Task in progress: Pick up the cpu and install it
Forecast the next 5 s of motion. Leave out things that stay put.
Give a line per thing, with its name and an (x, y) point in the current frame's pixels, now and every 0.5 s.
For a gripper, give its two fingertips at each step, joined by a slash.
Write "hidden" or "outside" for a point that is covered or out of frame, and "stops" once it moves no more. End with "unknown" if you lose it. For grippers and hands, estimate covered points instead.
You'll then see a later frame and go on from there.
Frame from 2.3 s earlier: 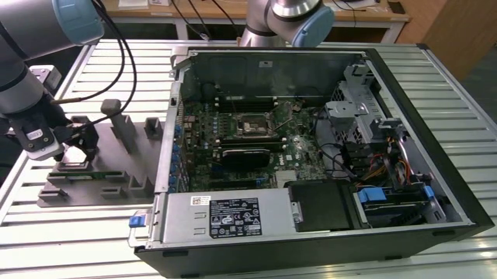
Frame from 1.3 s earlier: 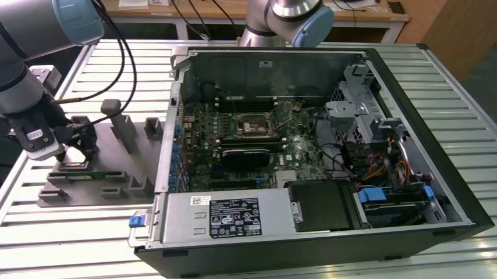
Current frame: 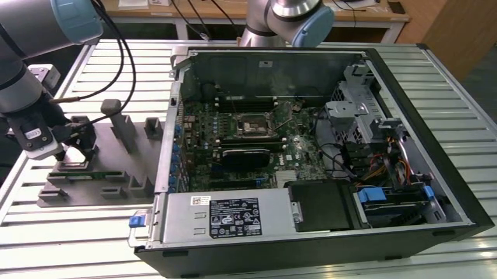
silver square CPU: (75, 157) (75, 157) (75, 157) (75, 157) (75, 156) (74, 155) (73, 154) (71, 152) (69, 150) (67, 148) (65, 145)
gripper: (92, 158)/(67, 159) (92, 158)/(67, 159) (92, 158)/(67, 159) (90, 158)/(69, 159) (90, 158)/(68, 159) (89, 157)/(68, 158) (88, 155)/(66, 156) (87, 154)/(64, 155) (85, 152)/(63, 153) (84, 150)/(61, 151) (82, 148)/(59, 149)

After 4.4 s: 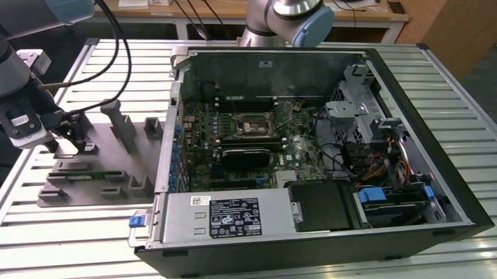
silver square CPU: (68, 148) (65, 146) (63, 143) (60, 141) (58, 138) (56, 136) (53, 132) (50, 129) (47, 126) (43, 122) (40, 118)
gripper: (84, 150)/(62, 151) (83, 148)/(60, 149) (81, 146)/(57, 147) (79, 143)/(55, 144) (77, 141)/(53, 142) (75, 138)/(50, 139) (72, 135)/(47, 136) (69, 131)/(44, 132) (67, 128)/(41, 129) (64, 125)/(38, 126) (61, 121)/(35, 122)

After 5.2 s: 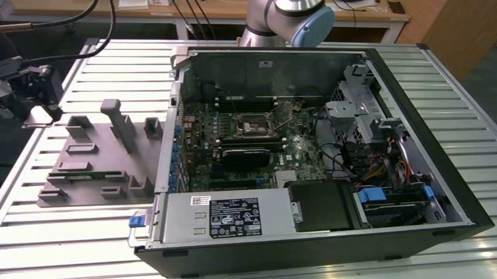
silver square CPU: (39, 116) (33, 109) (27, 103) (22, 98) (18, 93) (16, 90) (18, 89) (20, 89) (22, 88) (27, 88) (34, 88)
gripper: (60, 119)/(33, 120) (54, 111)/(26, 112) (51, 107)/(23, 108) (47, 103)/(19, 104) (44, 98)/(14, 99) (40, 93)/(10, 94) (39, 92)/(9, 93) (40, 92)/(10, 93) (45, 92)/(15, 93) (52, 92)/(22, 93) (59, 92)/(30, 93)

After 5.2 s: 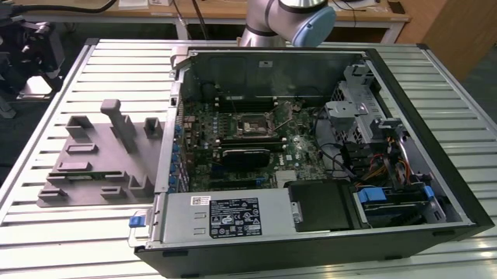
silver square CPU: (36, 88) (44, 87) (52, 87) (61, 86) (70, 86) (79, 85) (89, 85) (100, 85) (113, 84) (126, 84) (139, 83)
gripper: (62, 92)/(32, 93) (69, 92)/(39, 93) (76, 92)/(47, 93) (84, 92)/(55, 92) (92, 91)/(63, 92) (101, 91)/(72, 92) (111, 91)/(82, 92) (122, 91)/(93, 91) (134, 90)/(106, 91) (146, 90)/(118, 91) (158, 89)/(130, 90)

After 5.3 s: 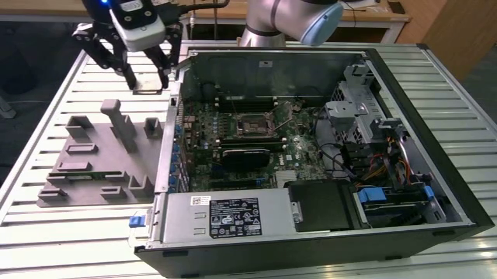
silver square CPU: (148, 83) (162, 82) (176, 81) (190, 81) (205, 80) (219, 80) (233, 79) (242, 78) stops
gripper: (166, 89)/(138, 90) (179, 88)/(152, 89) (193, 87)/(166, 88) (207, 87)/(180, 87) (220, 86)/(194, 87) (233, 85)/(207, 86) (246, 84)/(220, 85) (255, 84)/(230, 85) (255, 84)/(230, 85) (256, 86)/(230, 86) (256, 88)/(231, 89)

